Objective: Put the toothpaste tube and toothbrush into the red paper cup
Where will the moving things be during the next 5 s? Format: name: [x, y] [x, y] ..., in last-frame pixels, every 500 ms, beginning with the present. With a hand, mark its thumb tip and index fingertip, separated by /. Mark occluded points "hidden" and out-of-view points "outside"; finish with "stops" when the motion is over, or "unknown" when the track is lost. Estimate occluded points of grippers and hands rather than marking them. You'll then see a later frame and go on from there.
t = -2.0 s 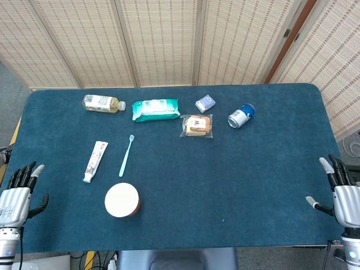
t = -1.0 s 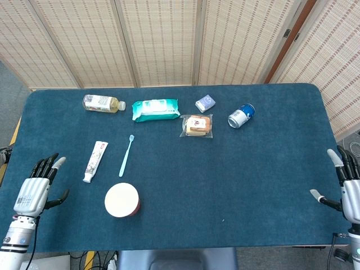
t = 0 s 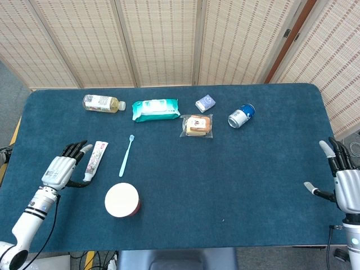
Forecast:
left robot hand: [90, 182]/[92, 146] [91, 173]/[93, 137] [93, 173]/[97, 140] [94, 176]/[101, 143] [93, 177]/[98, 145] [85, 176]/[89, 143] [75, 169]/[74, 136] [84, 169]/[82, 137] [86, 165]/[84, 139] [86, 169]/[86, 151] [87, 169]/[87, 154]
right robot hand: [305, 183]/[321, 142] [300, 176]/[314, 135] [296, 172]/[308, 131] [293, 171]/[305, 130] [294, 172]/[305, 130] [293, 172]/[305, 132] stops

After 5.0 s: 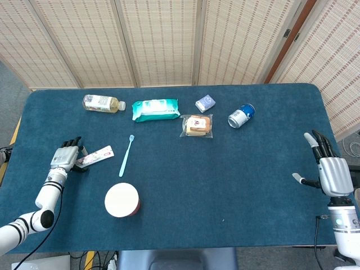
white toothpaste tube: [92, 158] [93, 158] [93, 158] [93, 158] [87, 160] [77, 164] [77, 164] [77, 164] [76, 166] stops
left robot hand: [87, 169]/[87, 154] [88, 167]/[87, 154] [89, 165]/[88, 150] [89, 165]/[87, 152] [82, 168]/[81, 155] [70, 173]/[70, 151] [77, 168]/[76, 145] [78, 172]/[78, 156] [76, 173]/[77, 159] [75, 175]/[76, 156] [74, 175]/[75, 151]

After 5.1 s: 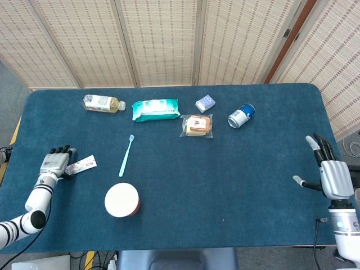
white toothpaste tube: [76, 168] [74, 165] [74, 165] [74, 165] [74, 166] [75, 166] [76, 163] [75, 160] [72, 154] [74, 151] [80, 153]
left robot hand: [74, 175]/[75, 150] [72, 171]/[73, 145] [71, 174]/[74, 150] [71, 174]/[71, 158] [70, 173]/[69, 161] [71, 172]/[70, 161] [72, 171]/[70, 160] [71, 168]/[70, 156] [70, 162]/[67, 151] [72, 160]/[70, 148] [78, 163]/[76, 151]
right robot hand: [294, 177]/[307, 137] [294, 177]/[307, 137] [294, 177]/[307, 138] [294, 177]/[307, 138] [294, 177]/[307, 138] [294, 177]/[308, 138] [294, 177]/[308, 138] [293, 177]/[306, 138] [294, 176]/[308, 136] [299, 173]/[315, 131] [303, 168]/[321, 126]

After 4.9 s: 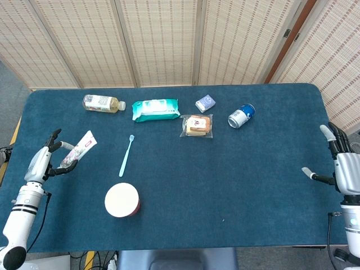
white toothpaste tube: [78, 151] [85, 162] [93, 167] [105, 173] [117, 178] [123, 183] [123, 187] [124, 190] [125, 192] [127, 192] [125, 195]
left robot hand: [76, 161]/[74, 148] [84, 172]/[82, 159] [92, 176]/[90, 162] [105, 182]/[103, 168] [116, 188]/[115, 173] [122, 193]/[121, 178] [122, 196]/[121, 182] [123, 199]/[123, 186] [124, 201]/[124, 188] [124, 202]/[124, 189] [124, 205]/[124, 192]
right robot hand: [303, 168]/[321, 126] [304, 167]/[322, 125] [305, 167]/[324, 124] [306, 168]/[325, 125] [307, 170]/[327, 128] [309, 172]/[329, 130] [307, 172]/[327, 131] [306, 174]/[326, 132] [305, 174]/[323, 133] stops

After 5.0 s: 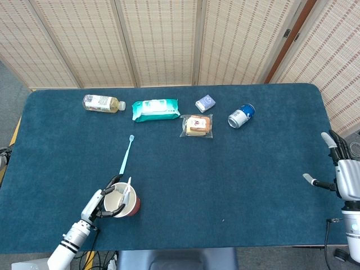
white toothpaste tube: [125, 195] [125, 195] [127, 195] [129, 201] stops
left robot hand: [124, 205]/[124, 192] [124, 204]/[124, 192] [124, 204]/[125, 191] [122, 202]/[126, 189] [121, 201]/[125, 188] [115, 199]/[120, 184] [104, 189]/[107, 168] [96, 176]/[97, 149] [96, 165]/[99, 138] [103, 166]/[109, 136] [115, 168]/[124, 136]
right robot hand: [304, 174]/[322, 133] [303, 175]/[321, 134] [303, 175]/[322, 134] [303, 175]/[321, 134] [302, 175]/[320, 134] [303, 175]/[321, 133] [304, 173]/[322, 131] [306, 171]/[327, 128] [309, 168]/[330, 125] [308, 165]/[330, 122] [308, 164]/[329, 121]

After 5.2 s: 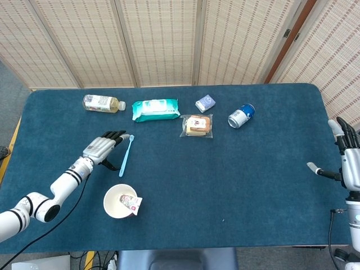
left robot hand: [119, 169]/[129, 136] [125, 171]/[136, 140] [126, 173]/[137, 143] [126, 174]/[137, 144] [125, 174]/[136, 144] [121, 173]/[132, 143] [117, 169]/[127, 139] [112, 164]/[122, 134] stops

